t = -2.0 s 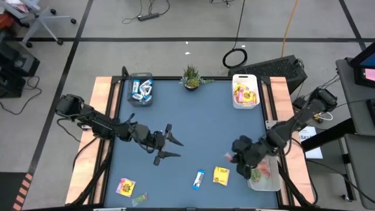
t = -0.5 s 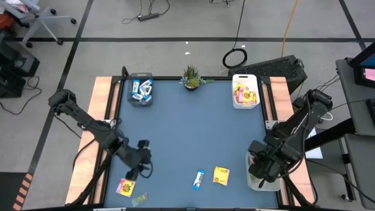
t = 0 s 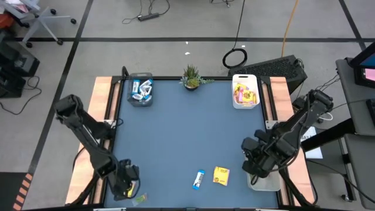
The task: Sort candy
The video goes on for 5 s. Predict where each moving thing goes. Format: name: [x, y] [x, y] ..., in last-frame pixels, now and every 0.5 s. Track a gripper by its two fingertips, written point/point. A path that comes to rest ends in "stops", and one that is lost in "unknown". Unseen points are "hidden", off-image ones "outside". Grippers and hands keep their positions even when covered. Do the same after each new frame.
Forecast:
yellow and pink candy packet: [125, 187] hidden hidden hidden hidden [193, 132] [199, 129] [211, 119] [241, 94] hidden hidden
robot's left gripper: [131, 184]/[131, 187] [128, 181]/[128, 190] [134, 191]/[134, 192] [174, 155]/[174, 155] [192, 134]/[192, 134] [193, 132]/[193, 132] [193, 133]/[193, 136] [188, 128]/[189, 137] [180, 125]/[182, 134] stops
robot's right gripper: [244, 152]/[244, 151] [238, 152]/[238, 151] [237, 151]/[237, 151] [221, 156]/[221, 155] [202, 146]/[205, 138] [193, 137]/[198, 130] [195, 134]/[195, 133] [209, 123]/[209, 122] [241, 96]/[241, 95] [244, 85]/[244, 85] [243, 86]/[246, 85]

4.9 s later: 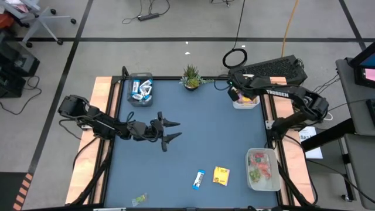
blue and white candy bar: [199, 179] [199, 179] [199, 179] [199, 179] [197, 175] [192, 166] [187, 149] [185, 142] [183, 137] [170, 120] [150, 97]
robot's left gripper: [180, 124]/[182, 133] [180, 128]/[181, 137] [179, 142]/[179, 144] [176, 146]/[176, 146] [176, 146]/[176, 146] [176, 144]/[176, 145] [177, 141]/[177, 147] [186, 142]/[185, 151] [186, 145]/[186, 146] [175, 127]/[175, 128] [147, 100]/[148, 101]
robot's right gripper: [244, 86]/[245, 86] [236, 91]/[239, 88] [214, 137]/[214, 134] [202, 174]/[200, 165] [201, 177]/[199, 169] [199, 169]/[198, 169] [193, 138]/[194, 138] [191, 137]/[191, 136] [190, 137]/[191, 136] [195, 137]/[198, 129] [199, 137]/[200, 132]

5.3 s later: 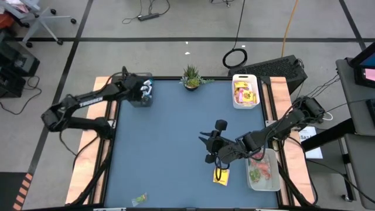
yellow candy packet: [221, 176] [221, 176] [221, 175] [220, 172] [219, 169] [217, 153] [216, 128] [214, 103] [236, 84] [241, 82] [241, 83]
robot's left gripper: [141, 94]/[142, 94] [137, 92]/[141, 95] [153, 98]/[158, 103] [165, 116]/[166, 124] [165, 118]/[166, 126] [167, 123]/[168, 132] stops
robot's right gripper: [199, 136]/[200, 133] [200, 136]/[201, 133] [210, 159]/[211, 155] [224, 183]/[224, 172] [222, 178]/[222, 171] [215, 156]/[215, 156] [208, 130]/[208, 130] [215, 107]/[215, 107] [236, 86]/[236, 86] [243, 90]/[244, 89] [240, 86]/[244, 85]

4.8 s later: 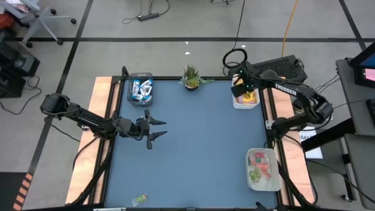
robot's left gripper: [167, 124]/[168, 132] [167, 124]/[168, 132] [167, 124]/[168, 132] [167, 124]/[168, 132] [168, 127]/[168, 135] [157, 158]/[156, 159] [136, 189]/[136, 190] [133, 196]/[133, 204] [134, 195]/[135, 204] [135, 196]/[135, 197] [154, 176]/[154, 176]
robot's right gripper: [242, 90]/[246, 88] [241, 89]/[242, 88] [238, 88]/[239, 88] [235, 98]/[235, 98] [242, 92]/[242, 92] [226, 101]/[226, 101] [221, 108]/[221, 108] [221, 110]/[221, 110] [221, 110]/[221, 110] [221, 110]/[221, 110] [217, 113]/[217, 113]

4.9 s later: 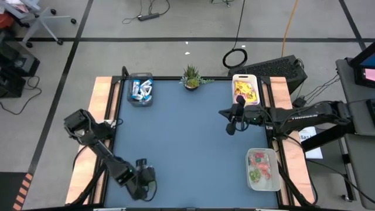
green wrapped candy: hidden hidden [188, 140] [186, 139] [188, 134] [194, 136] [215, 145] [237, 155] hidden hidden hidden
robot's left gripper: [150, 179]/[150, 180] [167, 163]/[167, 163] [187, 139]/[187, 139] [188, 136]/[188, 137] [189, 133]/[189, 133] [191, 134]/[191, 135] [189, 131]/[190, 136] [181, 125]/[181, 131] [179, 125]/[180, 131] [179, 125]/[180, 131] [169, 121]/[170, 127]
robot's right gripper: [219, 112]/[219, 112] [207, 125]/[207, 124] [196, 136]/[198, 129] [189, 142]/[191, 133] [190, 142]/[193, 133] [190, 136]/[191, 133] [201, 133]/[201, 133] [233, 152]/[233, 152] [259, 167]/[259, 167] [261, 173]/[261, 171] [248, 166]/[248, 163]

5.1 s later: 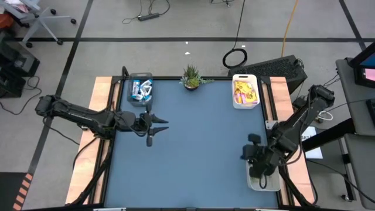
robot's left gripper: [169, 122]/[169, 127] [162, 123]/[162, 124] [151, 120]/[151, 120] [142, 114]/[142, 115] [140, 111]/[140, 111] [144, 109]/[144, 109] [144, 106]/[144, 106] stops
robot's right gripper: [242, 160]/[242, 159] [220, 142]/[220, 142] [219, 130]/[219, 130] [232, 127]/[232, 127] [236, 119]/[236, 119] [237, 107]/[237, 107] [238, 104]/[238, 104] stops

